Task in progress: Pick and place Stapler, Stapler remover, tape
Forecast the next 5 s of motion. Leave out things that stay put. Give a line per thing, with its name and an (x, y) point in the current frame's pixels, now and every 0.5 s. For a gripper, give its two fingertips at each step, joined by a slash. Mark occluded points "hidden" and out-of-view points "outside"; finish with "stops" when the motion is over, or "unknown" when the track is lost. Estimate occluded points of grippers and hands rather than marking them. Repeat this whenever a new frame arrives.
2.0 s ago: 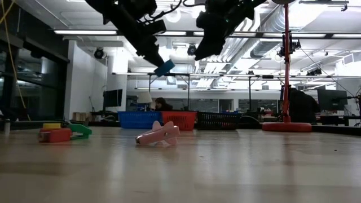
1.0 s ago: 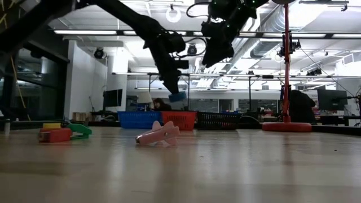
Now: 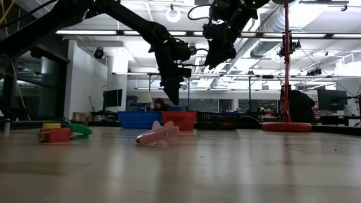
robot's left gripper: (174, 104)/(176, 105) (156, 90)/(157, 90) (134, 75)/(133, 76) (93, 89)/(94, 89) (52, 103)/(54, 103) (43, 112)/(46, 115) (45, 122)/(48, 128) (52, 121)/(56, 123) (49, 119)/(50, 123) (47, 122)/(48, 125) (47, 123)/(47, 124)
robot's right gripper: (206, 66)/(209, 69) (206, 66)/(210, 69) (211, 60)/(213, 63) (214, 57)/(216, 60) stops

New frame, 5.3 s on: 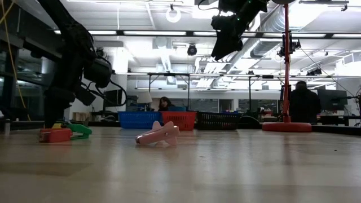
yellow tape roll: (53, 126) (53, 126) (53, 126) (53, 126) (73, 116) (115, 87) (144, 63) (160, 48) (167, 42) (168, 40) (169, 40)
robot's left gripper: (45, 126)/(45, 128) (45, 126)/(44, 127) (43, 126)/(43, 127) (43, 126)/(43, 126) (61, 119)/(60, 119) (113, 88)/(113, 88) (146, 64)/(145, 64) (159, 53)/(159, 53) (164, 48)/(164, 48) (167, 45)/(167, 45) (167, 45)/(167, 45)
robot's right gripper: (212, 57)/(216, 60) (212, 57)/(216, 60) (213, 57)/(216, 60) (213, 57)/(216, 60) (210, 54)/(213, 58) (189, 33)/(189, 38) (170, 32)/(171, 37) (168, 28)/(169, 33) (168, 31)/(170, 35) (168, 34)/(169, 38) (168, 34)/(169, 36)

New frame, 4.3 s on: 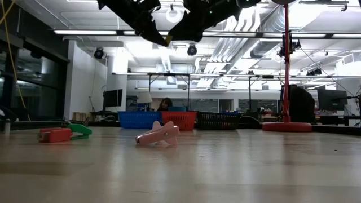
yellow tape roll: (168, 41) (169, 40) (169, 39) (170, 38) (170, 38) (171, 39) (178, 49) (198, 70) (212, 93) (215, 108) hidden
robot's left gripper: (166, 46)/(167, 46) (167, 45)/(167, 45) (168, 43)/(168, 43) (170, 41)/(170, 41) (170, 41)/(170, 41) (169, 42)/(169, 42) (163, 47)/(164, 47) (137, 48)/(137, 50) (127, 51)/(127, 54) (118, 55)/(116, 58) (106, 56)/(104, 59)
robot's right gripper: (169, 34)/(170, 39) (168, 34)/(169, 37) (169, 34)/(169, 36) (169, 34)/(169, 36) (169, 35)/(169, 36) (169, 36)/(169, 37) (176, 46)/(176, 47) (199, 68)/(199, 68) (212, 92)/(213, 92) (213, 107)/(215, 107) (214, 112)/(217, 113)

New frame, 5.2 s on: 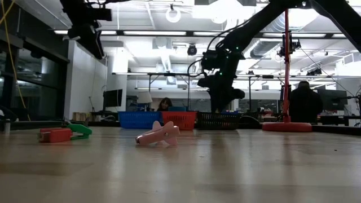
robot's right gripper: (214, 112)/(218, 113) (212, 112)/(219, 113) (213, 92)/(219, 95) (222, 78)/(225, 81) (240, 66)/(240, 71) (274, 43)/(275, 50) (326, 16)/(343, 19) outside outside outside outside

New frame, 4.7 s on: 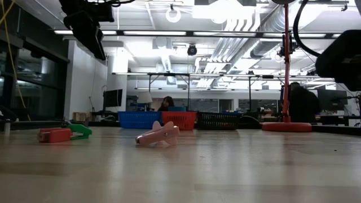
black stapler: hidden hidden hidden hidden hidden (303, 97) (220, 45) (202, 23) (188, 17) (181, 14) (180, 13)
robot's left gripper: (104, 59)/(101, 58) (104, 59)/(101, 58) (104, 59)/(101, 58) (104, 59)/(101, 58) (104, 59)/(102, 58) (127, 45)/(126, 43) (152, 20)/(153, 19) (177, 16)/(181, 19) (174, 15)/(179, 20) (173, 14)/(178, 18) (175, 13)/(181, 13)
robot's right gripper: outside outside outside outside outside (283, 96)/(287, 98) (207, 32)/(207, 34) (195, 16)/(196, 18) (184, 10)/(184, 12) (178, 8)/(178, 10) (176, 5)/(176, 7)

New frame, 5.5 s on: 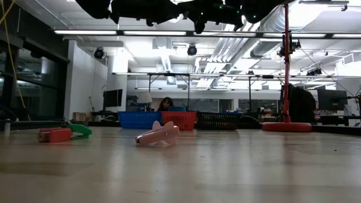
black stapler: (179, 11) (179, 12) (178, 13) (176, 23) (164, 48) (149, 73) (145, 91) (142, 108) hidden hidden hidden
robot's left gripper: (179, 15)/(184, 11) (181, 17)/(186, 11) (183, 18)/(186, 14) (182, 24)/(185, 19) (167, 52)/(171, 50) (140, 83)/(144, 82) (138, 107)/(143, 106) (136, 111)/(144, 109) (142, 103)/(150, 101) (125, 91)/(132, 89) (110, 78)/(116, 77)
robot's right gripper: (176, 5)/(176, 6) (177, 4)/(176, 5) (176, 7)/(176, 8) (179, 2)/(177, 10) (186, 9)/(185, 17) (189, 11)/(188, 19) (189, 12)/(188, 20) (189, 14)/(188, 22) stops

